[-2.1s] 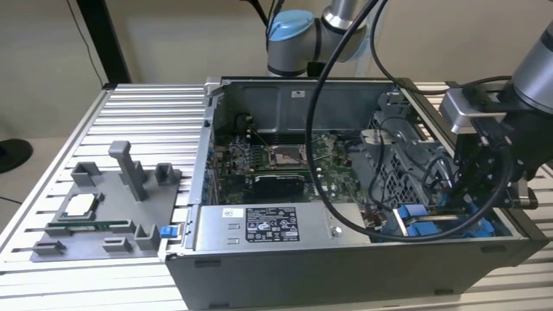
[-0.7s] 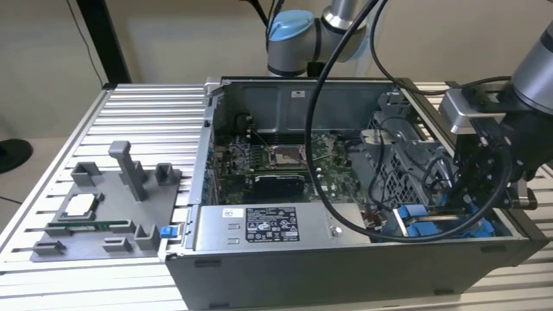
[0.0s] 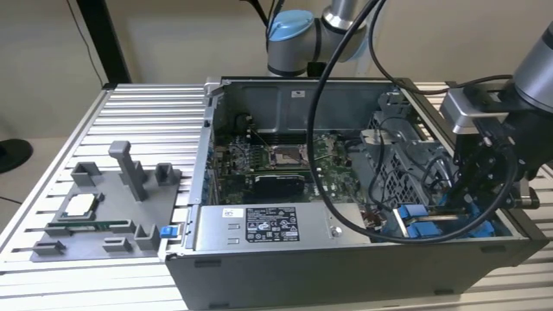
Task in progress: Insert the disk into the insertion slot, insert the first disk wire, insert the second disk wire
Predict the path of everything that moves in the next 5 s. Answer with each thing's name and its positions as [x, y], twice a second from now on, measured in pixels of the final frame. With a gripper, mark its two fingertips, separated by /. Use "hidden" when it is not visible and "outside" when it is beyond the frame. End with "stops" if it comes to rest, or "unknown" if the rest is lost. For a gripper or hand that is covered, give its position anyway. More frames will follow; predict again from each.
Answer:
gripper: [456, 199]/[456, 199] [455, 199]/[455, 199] [455, 199]/[455, 199] [455, 200]/[455, 200] [455, 200]/[455, 200] [454, 202]/[454, 202] [453, 204]/[453, 204] [445, 173]/[474, 226] [449, 166]/[480, 219] [453, 160]/[484, 214] [454, 157]/[487, 211]

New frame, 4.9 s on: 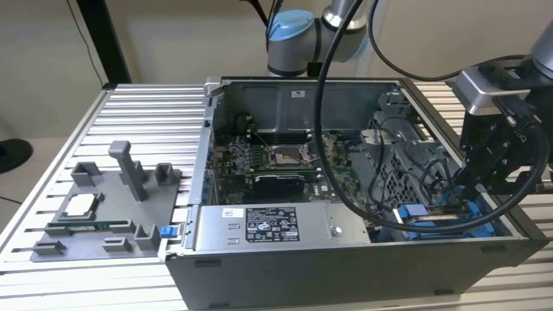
gripper: [455, 157]/[487, 211] [455, 157]/[487, 211] [455, 157]/[487, 211] [455, 157]/[488, 211] [460, 157]/[493, 210] [464, 154]/[498, 208] [469, 152]/[503, 205] [474, 149]/[510, 203] [478, 148]/[515, 202] [482, 148]/[520, 201] [485, 162]/[507, 193]

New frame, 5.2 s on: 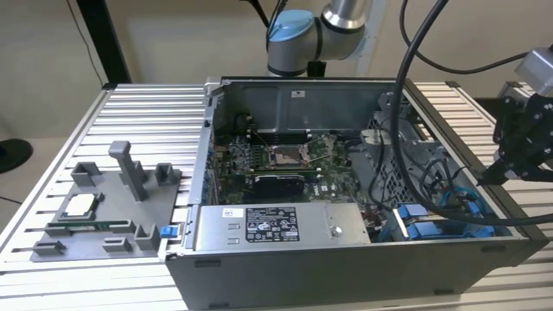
gripper: [490, 178]/[490, 178] [488, 176]/[488, 176] [487, 175]/[487, 175] [479, 144]/[513, 198] [482, 145]/[515, 200] [481, 143]/[512, 199] [481, 142]/[509, 199] [481, 142]/[510, 200] [481, 144]/[509, 201] [480, 145]/[507, 203] [484, 176]/[484, 176]

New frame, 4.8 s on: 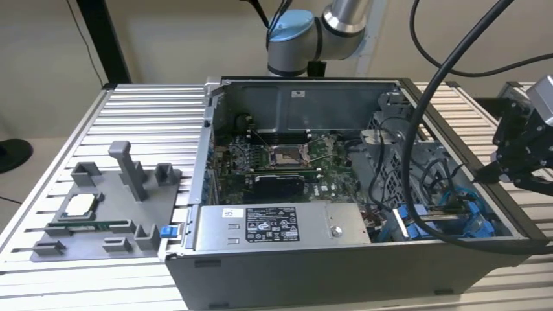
black power cable: [450, 175] [450, 174] [450, 172] [449, 169] [447, 167] [444, 165] [441, 163] [439, 163] [436, 162] [434, 161] [430, 163]
gripper: [484, 176]/[484, 176] [484, 176]/[484, 176] [485, 174]/[485, 174] [485, 169]/[485, 169] [481, 166]/[481, 166] [476, 164]/[476, 164] [475, 160]/[475, 160] [472, 157]/[472, 157] [467, 158]/[467, 158] [463, 162]/[463, 162] [458, 167]/[458, 167]

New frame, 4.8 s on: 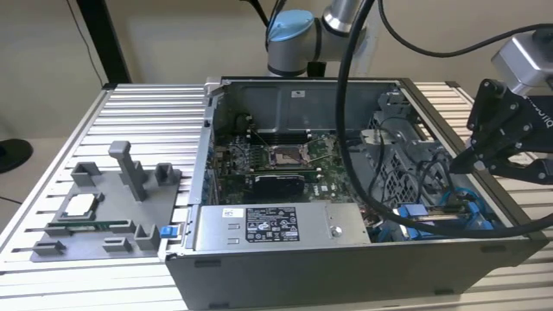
black power cable: [432, 161] [428, 166] [424, 168] [421, 169] [421, 170] [421, 170] [420, 172] stops
gripper: [460, 166]/[460, 166] [453, 170]/[453, 170] [446, 174]/[446, 174] [441, 177]/[441, 177] [440, 178]/[440, 178] [440, 179]/[440, 179] [438, 182]/[438, 182] [437, 184]/[437, 184] [438, 185]/[438, 185] stops

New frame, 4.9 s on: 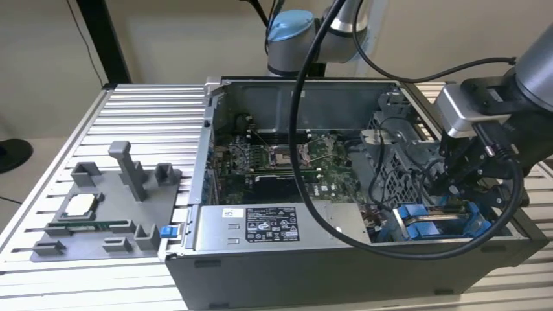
gripper: [440, 189]/[440, 189] [440, 189]/[440, 189] [440, 189]/[440, 189] [441, 189]/[441, 189] [443, 190]/[443, 190] [444, 192]/[444, 192] [445, 195]/[445, 195] [446, 198]/[446, 198] stops

